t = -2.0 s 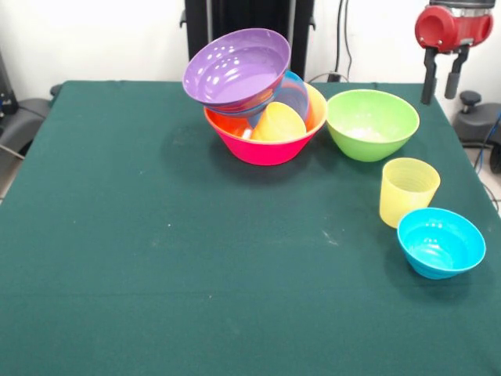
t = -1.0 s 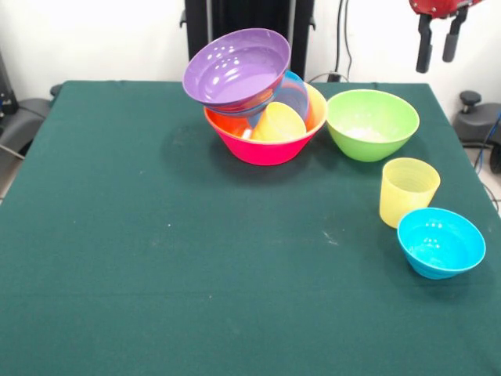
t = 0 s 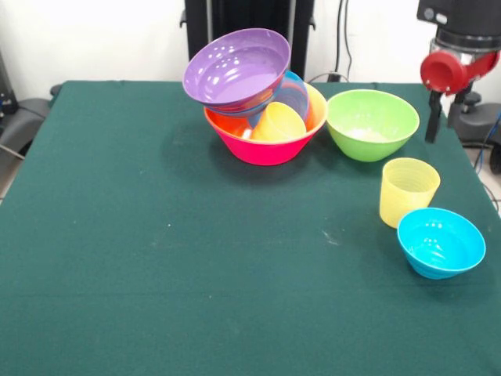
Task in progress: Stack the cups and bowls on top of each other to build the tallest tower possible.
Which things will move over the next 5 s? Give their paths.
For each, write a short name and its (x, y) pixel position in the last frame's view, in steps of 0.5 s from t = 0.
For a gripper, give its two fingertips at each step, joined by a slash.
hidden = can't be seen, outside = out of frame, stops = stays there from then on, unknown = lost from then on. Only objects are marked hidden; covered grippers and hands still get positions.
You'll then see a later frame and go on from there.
yellow plastic cup: (408, 193) (408, 193) (408, 193) (408, 193) (412, 196) (413, 199) (426, 171) (445, 96) (445, 29) hidden hidden
light blue bowl: (441, 243) (441, 243) (441, 243) (441, 243) (453, 257) (463, 267) stops
gripper: (451, 127)/(436, 138) (442, 154)/(428, 164) (437, 171)/(422, 182) (434, 184)/(420, 194) (430, 192)/(420, 200) (425, 198)/(425, 198) (437, 177)/(437, 177) (455, 94)/(455, 94) (471, 19)/(471, 19) outside outside

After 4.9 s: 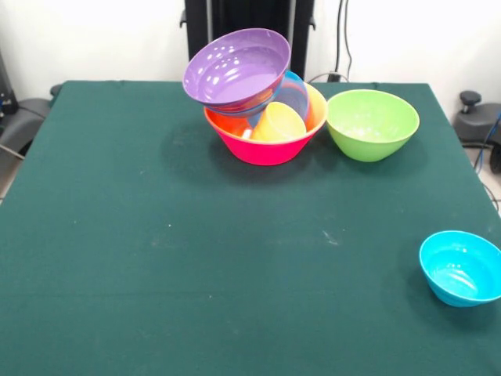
yellow plastic cup: hidden hidden hidden hidden hidden (265, 2) (261, 4) (259, 9) (261, 11) (263, 19) (262, 32)
gripper: outside outside outside outside outside outside outside outside (270, 3)/(270, 3) (273, 13)/(273, 13) (270, 32)/(270, 32)

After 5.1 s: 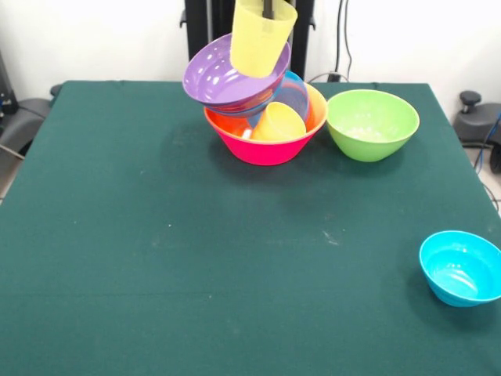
yellow plastic cup: (261, 35) (227, 257) (97, 371) hidden hidden hidden hidden hidden hidden hidden hidden
gripper: (271, 35)/(271, 35) (276, 38)/(266, 45) (276, 38)/(267, 45) (277, 39)/(268, 45) (281, 39)/(272, 45) (294, 39)/(287, 46) (312, 47)/(307, 54) (338, 68)/(333, 76) (351, 93)/(346, 102) (350, 113)/(345, 123) (348, 129)/(342, 138)

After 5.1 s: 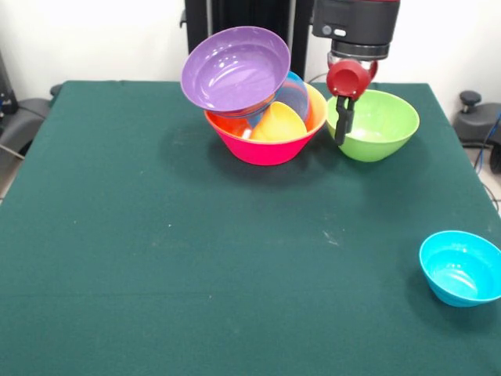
gripper: (347, 131)/(342, 140) (342, 137)/(336, 146) (335, 141)/(330, 150) (353, 130)/(350, 137) (370, 113)/(365, 120) (370, 105)/(366, 113) (371, 96)/(366, 106) (375, 96)/(370, 107) (379, 103)/(375, 114) (376, 111)/(371, 122) (366, 123)/(360, 133)

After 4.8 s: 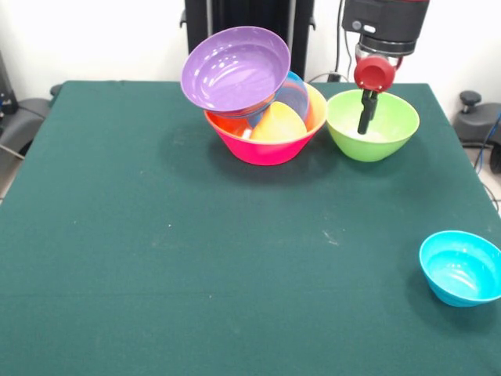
green bowl: (372, 125) (372, 125) (372, 125) (372, 125) (373, 125) (373, 127) (373, 129) (373, 131) (379, 128) (401, 132) (419, 119)
gripper: (370, 118)/(365, 128) (363, 127)/(358, 138) (360, 131)/(354, 141) (359, 132)/(353, 142) (361, 138)/(355, 147) (354, 147)/(348, 155) (351, 151)/(351, 151) (351, 148)/(351, 148) (369, 133)/(369, 133) (400, 119)/(400, 119) (420, 108)/(420, 108)

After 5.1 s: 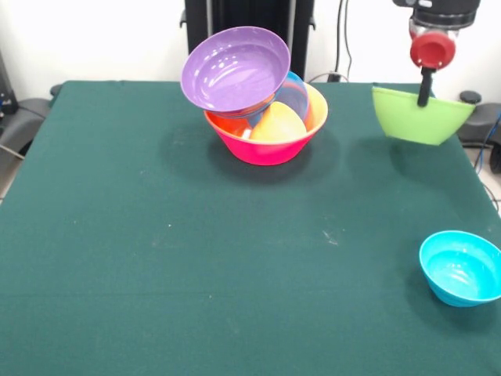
green bowl: (422, 116) (427, 70) (433, 13) (427, 1) hidden hidden (344, 2) (334, 4) (317, 12) (310, 17) (302, 21)
gripper: (424, 100)/(424, 100) (430, 54)/(430, 54) outside outside outside outside outside outside outside outside outside

